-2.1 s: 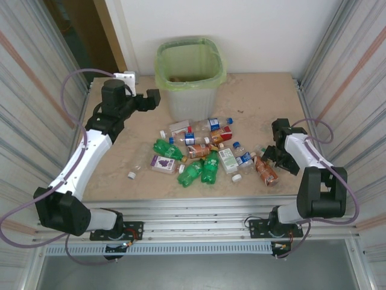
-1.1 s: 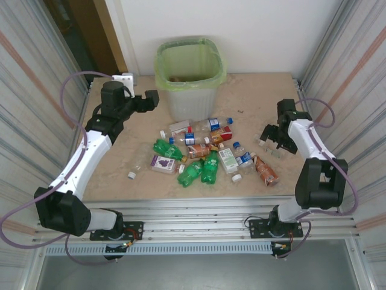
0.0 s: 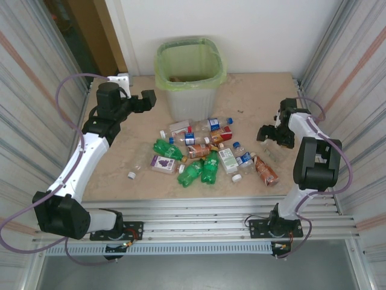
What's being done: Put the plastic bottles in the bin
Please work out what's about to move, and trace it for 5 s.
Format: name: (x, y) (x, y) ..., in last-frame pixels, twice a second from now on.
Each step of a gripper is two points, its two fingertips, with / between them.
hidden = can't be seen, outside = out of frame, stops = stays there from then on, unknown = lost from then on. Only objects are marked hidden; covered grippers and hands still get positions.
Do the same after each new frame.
clear bottle with green neck label: (272, 149) (272, 148) (272, 147) (267, 133) (255, 79) (228, 45) (203, 47) (198, 54) hidden hidden (203, 81)
robot's left gripper: (130, 93)/(151, 92) (131, 94)/(152, 92) (121, 99)/(142, 96) (111, 110)/(133, 104) (112, 119)/(133, 113) (114, 122)/(134, 116) (115, 126)/(136, 120) (116, 132)/(136, 126) (115, 139)/(136, 133) (119, 147)/(140, 143) (123, 152)/(143, 149)
robot's right gripper: (261, 140)/(281, 145) (263, 145)/(281, 150) (264, 149)/(277, 153) (262, 136)/(273, 138) (247, 83)/(260, 85) (220, 45)/(232, 46) (194, 50)/(205, 49) (190, 58)/(203, 57) (186, 57)/(206, 55) (187, 45)/(210, 42) (220, 77)/(245, 77)

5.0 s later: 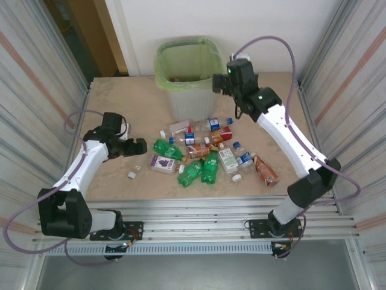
clear unlabelled bottle with white cap: (140, 161) (140, 161) (140, 161) (138, 160) (136, 159) (133, 154) (131, 139) (134, 99) (153, 65) (174, 43) (184, 51)
robot's left gripper: (123, 152)/(143, 149) (125, 155)/(144, 151) (126, 157)/(144, 154) (125, 158)/(142, 155) (127, 159)/(142, 154) (129, 156)/(141, 152) (124, 137)/(135, 133) (127, 97)/(138, 94) (146, 46)/(157, 45) (171, 31)/(181, 31) (180, 40)/(189, 41)
robot's right gripper: (221, 78)/(246, 78) (254, 115)/(278, 122) (259, 131)/(282, 138) (264, 131)/(287, 140) (265, 131)/(289, 139) (265, 131)/(288, 139) (263, 127)/(286, 136) (263, 125)/(286, 134) (259, 126)/(281, 135) (265, 131)/(286, 142) (273, 142)/(293, 156)

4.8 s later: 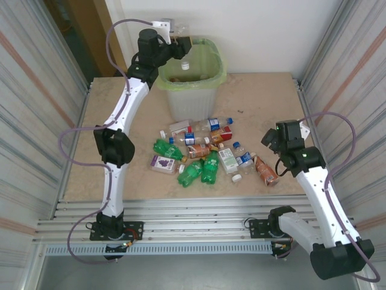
clear unlabelled bottle with white cap: (183, 46) (186, 59) (189, 72) (191, 82) stops
brown coffee bottle: (265, 170) (265, 170) (265, 170) (265, 170) (265, 170) (265, 170) (265, 170) (266, 169) (267, 165) (267, 158) (269, 155)
robot's left gripper: (179, 37)/(189, 38) (181, 41)/(190, 43) (185, 46)/(197, 50) (182, 44)/(200, 51) (181, 40)/(199, 46) (161, 58)/(182, 63) (135, 88)/(156, 87) (132, 88)/(152, 86) (132, 93)/(152, 90) stops
robot's right gripper: (271, 137)/(292, 151) (272, 148)/(292, 162) (267, 157)/(287, 170) (263, 161)/(283, 174) (261, 162)/(281, 175) (263, 171)/(284, 182) (261, 173)/(282, 184) (261, 173)/(281, 183) (261, 165)/(281, 175) (261, 164)/(277, 172) (258, 159)/(277, 169)

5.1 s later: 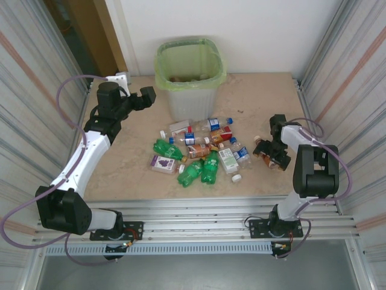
brown coffee bottle: (269, 155) (269, 150) (269, 146) (269, 142) (264, 128) (243, 81) (215, 54) (206, 68) (204, 74) stops
robot's left gripper: (131, 93)/(151, 89) (131, 93)/(151, 89) (131, 93)/(151, 89) (129, 93)/(149, 89) (127, 93)/(146, 88) (126, 94)/(146, 90) (127, 99)/(146, 94) (127, 102)/(146, 98) (127, 110)/(146, 105) (121, 118)/(141, 112) (123, 130)/(142, 124)
robot's right gripper: (259, 156)/(277, 166) (260, 150)/(279, 158) (261, 144)/(281, 149) (260, 146)/(272, 149) (259, 130)/(270, 133) (235, 80)/(247, 82) (202, 49)/(214, 48) (193, 58)/(205, 57) (191, 59)/(208, 56) (195, 51)/(217, 47) (221, 89)/(246, 89)

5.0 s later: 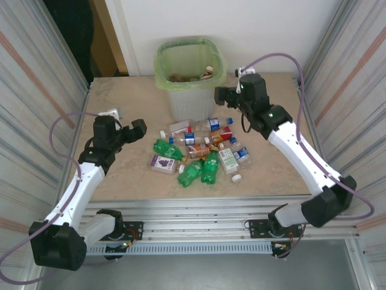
grape juice bottle: (166, 165) (166, 165) (166, 165) (166, 165) (164, 165) (161, 165) (158, 166) (154, 164) (151, 135) (147, 99) (162, 62)
robot's left gripper: (123, 130)/(142, 123) (138, 162)/(156, 153) (149, 172)/(165, 162) (155, 167)/(171, 157) (156, 162)/(175, 155) (153, 165)/(174, 162) (148, 169)/(167, 166) (149, 168)/(163, 165) (141, 148)/(155, 145) (139, 105)/(154, 104) (156, 63)/(171, 64)
robot's right gripper: (221, 89)/(245, 88) (241, 117)/(264, 122) (248, 122)/(270, 129) (250, 126)/(272, 133) (252, 129)/(274, 137) (253, 131)/(274, 139) stops

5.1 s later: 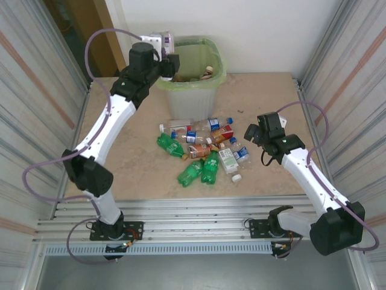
grape juice bottle: (166, 55) (174, 45) (177, 57) (179, 80) stops
robot's left gripper: (159, 56)/(174, 57) (167, 45)/(182, 47) (168, 54)/(185, 57) (167, 53)/(188, 56) (163, 48)/(187, 55) (154, 109)/(176, 115) (173, 155)/(190, 165) (179, 168)/(193, 180) (180, 172)/(193, 183) (183, 174)/(192, 181) (182, 171)/(192, 179)
robot's right gripper: (252, 133)/(273, 142) (250, 136)/(271, 145) (247, 138)/(268, 146) (246, 139)/(267, 147) stops

